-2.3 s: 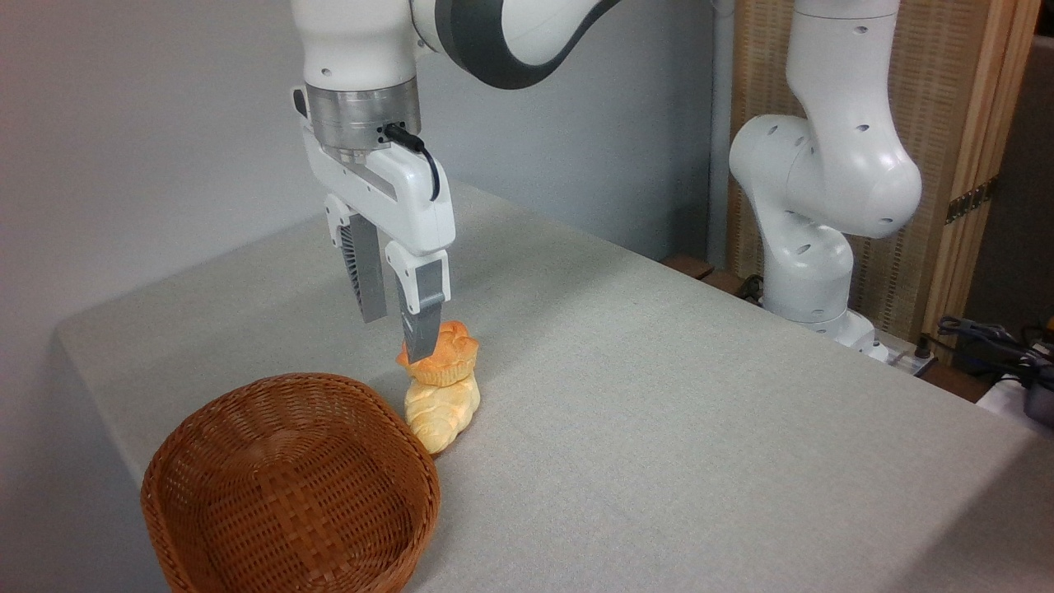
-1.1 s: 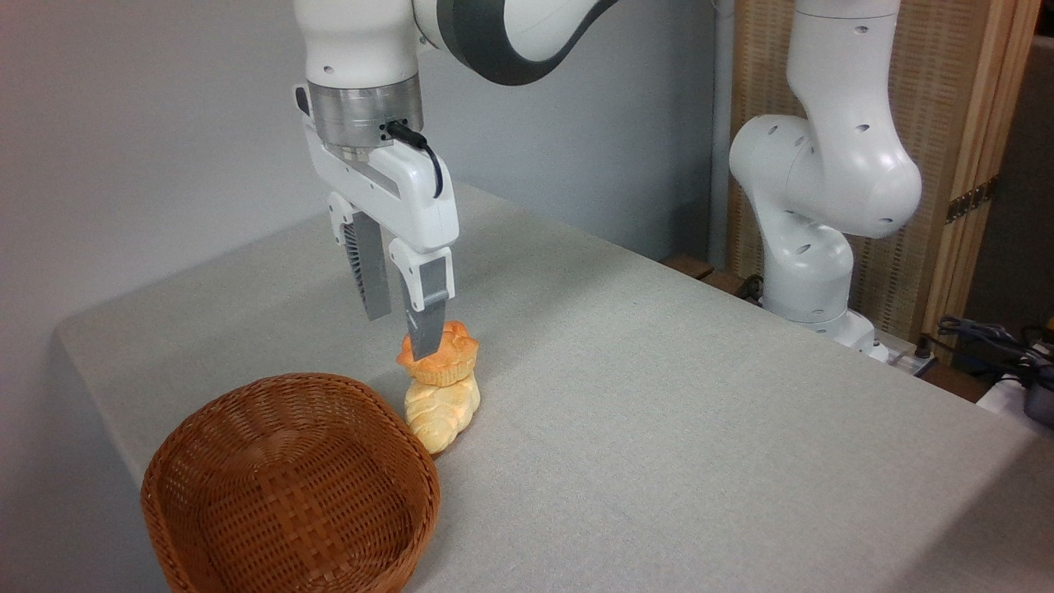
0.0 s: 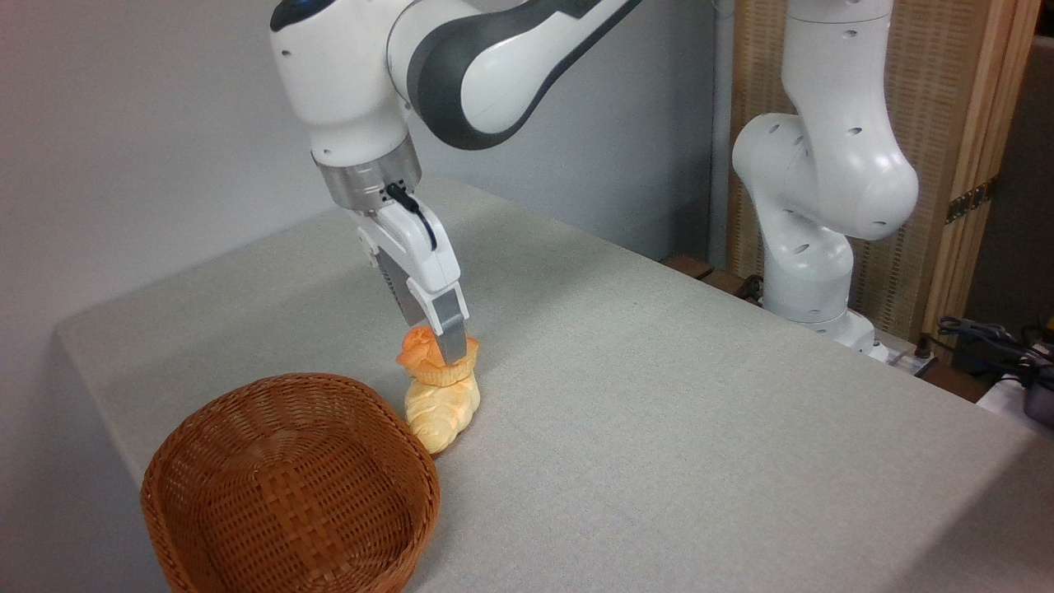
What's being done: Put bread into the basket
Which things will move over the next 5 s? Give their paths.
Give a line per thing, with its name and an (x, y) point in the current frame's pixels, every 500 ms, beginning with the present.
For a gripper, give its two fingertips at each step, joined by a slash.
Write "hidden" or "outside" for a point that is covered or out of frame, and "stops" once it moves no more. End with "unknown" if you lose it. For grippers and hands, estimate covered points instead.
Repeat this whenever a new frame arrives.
round orange bread bun: (438, 354) (435, 347) (419, 343) (398, 339) (378, 348) (356, 409) (334, 469) (329, 481) stops
robot gripper: (417, 323)/(455, 361) (423, 339)/(457, 374) (409, 338)/(439, 369) (388, 332)/(415, 359) (365, 329)/(391, 354) (332, 338)/(367, 371) (298, 346)/(344, 389) (302, 341)/(350, 384) (316, 333)/(364, 375) (324, 328)/(371, 370) (326, 328)/(372, 369)

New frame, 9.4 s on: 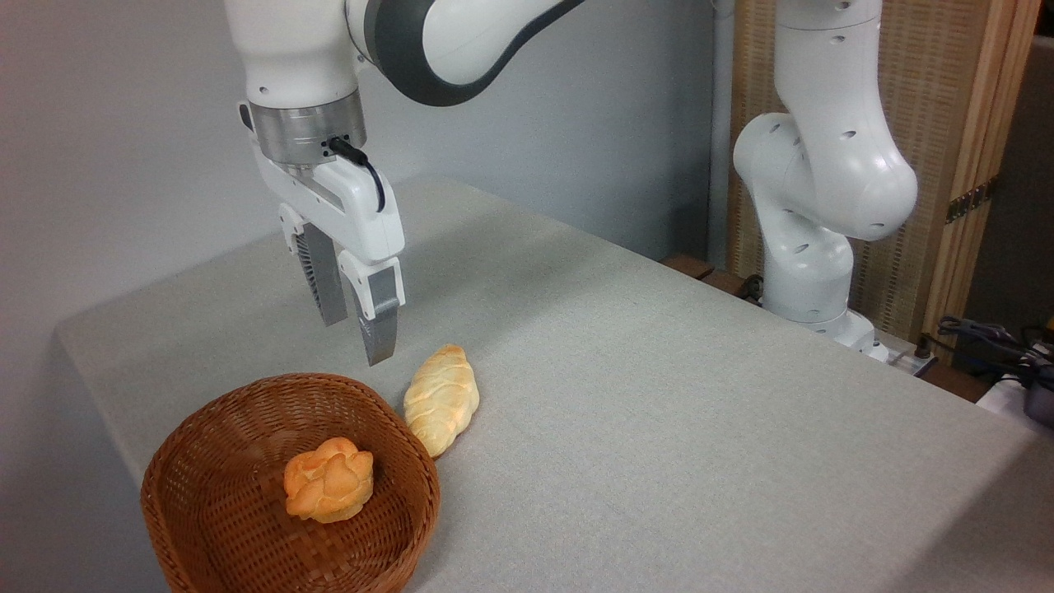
robot gripper: (334, 323)/(380, 362) (334, 321)/(380, 361) (333, 320)/(379, 360) (332, 318)/(379, 358) (332, 316)/(379, 355) (331, 313)/(379, 352) (348, 310)/(395, 348) (376, 321)/(422, 357) (397, 348)/(446, 382) (418, 376)/(471, 407) (418, 381)/(471, 412)

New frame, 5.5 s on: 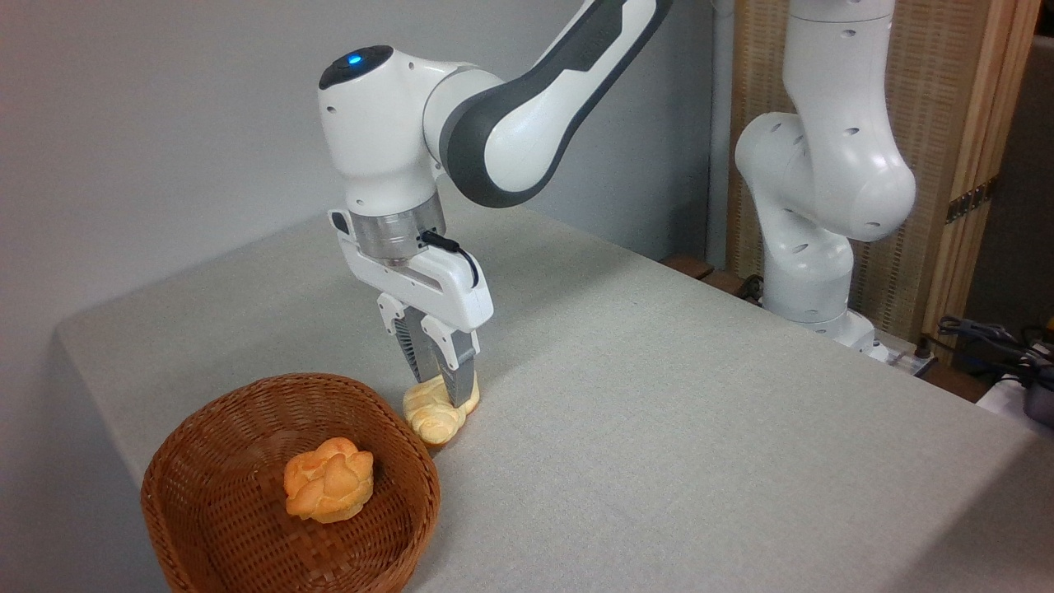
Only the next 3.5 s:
long braided bread loaf: (441, 397) (446, 390) (425, 363) (353, 349) (286, 370) (287, 418) (253, 443) (244, 446)
robot gripper: (428, 387)/(459, 405) (435, 380)/(460, 395) (417, 352)/(437, 365) (347, 332)/(370, 348) (282, 351)/(308, 371) (262, 352)/(306, 389) (291, 353)/(346, 397) (360, 345)/(407, 387)

